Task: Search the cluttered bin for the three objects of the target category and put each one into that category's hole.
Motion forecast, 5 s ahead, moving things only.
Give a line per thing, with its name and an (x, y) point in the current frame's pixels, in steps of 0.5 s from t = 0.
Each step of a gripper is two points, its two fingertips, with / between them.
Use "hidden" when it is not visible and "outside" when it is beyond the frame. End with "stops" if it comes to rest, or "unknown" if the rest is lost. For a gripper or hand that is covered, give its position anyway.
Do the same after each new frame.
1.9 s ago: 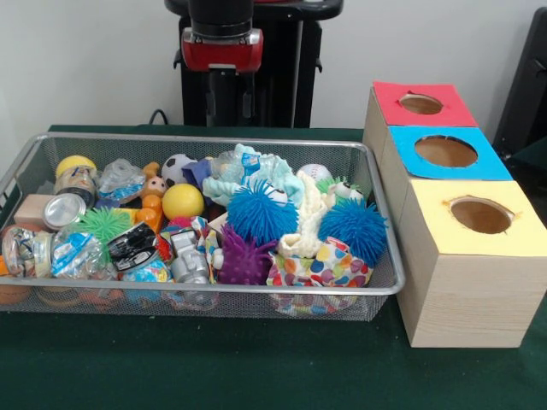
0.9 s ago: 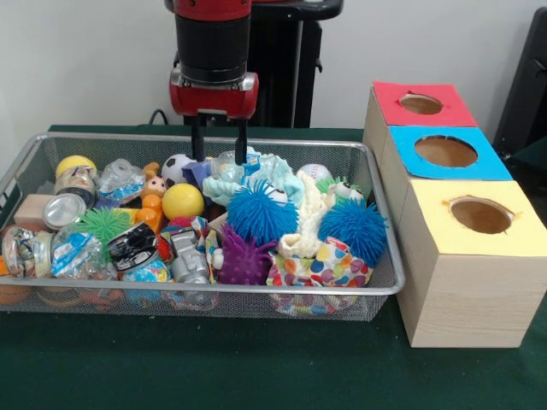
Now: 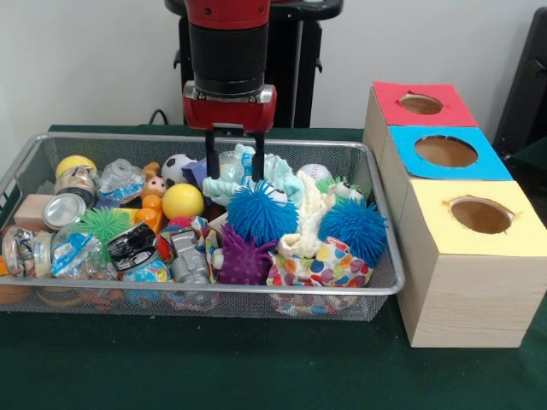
gripper: (246, 180)/(213, 179) (268, 181)/(236, 181) (252, 183)/(219, 181) (220, 185)/(188, 183) (218, 186)/(186, 183) (219, 170)/(188, 168) (197, 167)/(168, 165) (214, 191)/(187, 191) (224, 195)/(196, 195) (223, 199)/(195, 199) (212, 204)/(183, 203)

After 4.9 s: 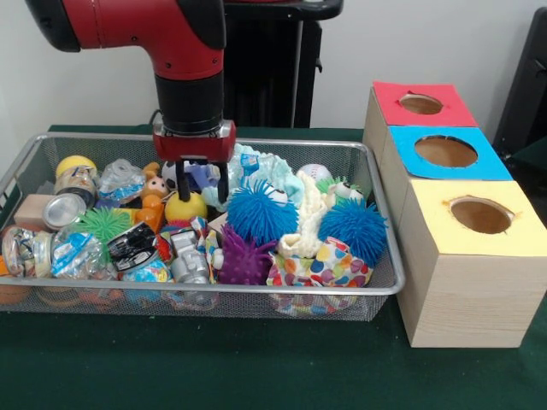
gripper: (217, 201)/(188, 201) (206, 211)/(177, 210) (220, 227)/(191, 226) (228, 239)/(200, 239) (226, 238)/(198, 238) (225, 237)/(197, 237) (225, 237)/(196, 237) (224, 237)/(196, 237) (223, 237)/(195, 237) (206, 236)/(206, 236) (205, 236)/(205, 236)

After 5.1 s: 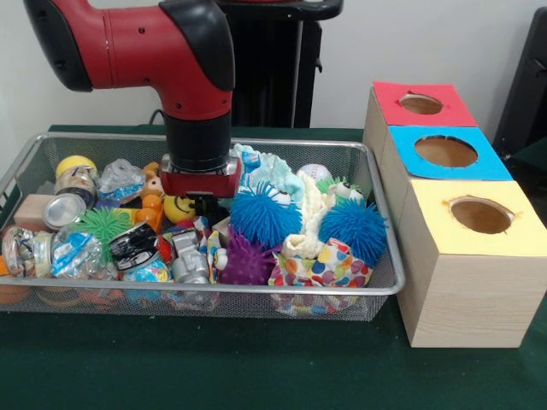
polka-dot cloth: (202, 252) (202, 247) (203, 241) stops
gripper: (205, 236)/(205, 236) (202, 228)/(202, 228) (196, 149)/(196, 149) (188, 109)/(188, 109) (213, 136)/(213, 136) (230, 186)/(230, 186) (244, 205)/(214, 204) (244, 206)/(215, 205) (215, 204)/(186, 202) (177, 219)/(148, 215) (193, 239)/(163, 235)

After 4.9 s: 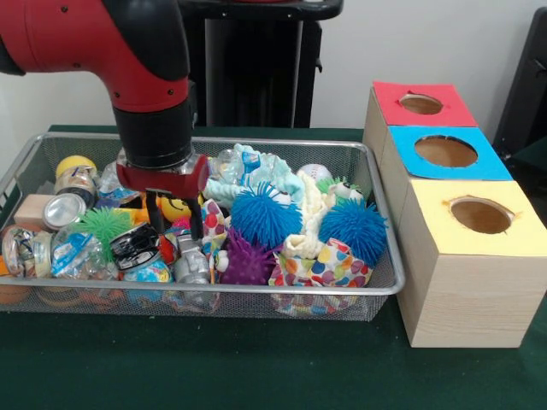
polka-dot cloth: (206, 243) (205, 243) (205, 242) (205, 242) (205, 242) (205, 242) (206, 244) (206, 245) (207, 247) (207, 245) (208, 231)
gripper: (188, 238)/(158, 234) (210, 231)/(180, 228) (209, 213)/(178, 210) (213, 211)/(182, 208) (221, 214)/(190, 212) (230, 219)/(200, 217) (232, 225)/(202, 224) (231, 227)/(201, 225) (214, 227)/(214, 227) (213, 227)/(213, 227) (204, 201)/(204, 201)

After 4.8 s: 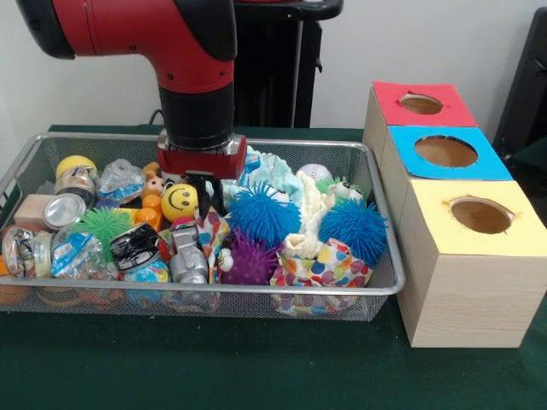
polka-dot cloth: (207, 243) (209, 214) (224, 175) (262, 189) (303, 180) (361, 165) (393, 139) (423, 107) (461, 83) (484, 98) (502, 126)
gripper: (208, 219)/(208, 219) (198, 153)/(198, 153) (197, 104)/(197, 104) (273, 122)/(273, 122) (346, 129)/(346, 129) (366, 102)/(366, 102) (387, 77)/(387, 77) (428, 32)/(428, 32) (468, 10)/(468, 10) (490, 28)/(490, 28) (507, 63)/(507, 63)

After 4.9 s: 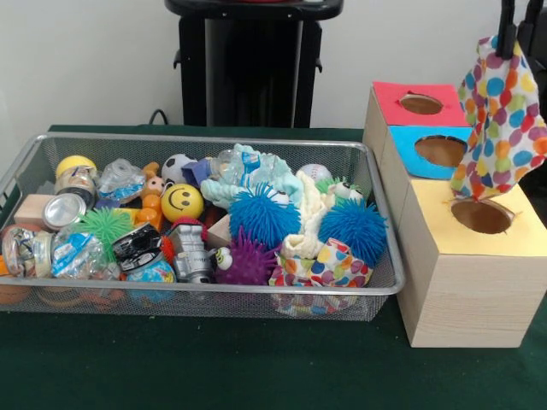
polka-dot cloth: (503, 121) (498, 145) (493, 151) (499, 124) (502, 143) (503, 169) (486, 184) (469, 200) (464, 210) (481, 203) (499, 197)
gripper: (507, 58)/(507, 58) (499, 94)/(499, 94) (488, 101)/(488, 101) (520, 58)/(520, 58) (524, 79)/(524, 79) (496, 115)/(496, 115) (460, 152)/(460, 152) (430, 200)/(430, 200) (428, 216)/(428, 216) (449, 199)/(449, 199) (481, 187)/(481, 187)

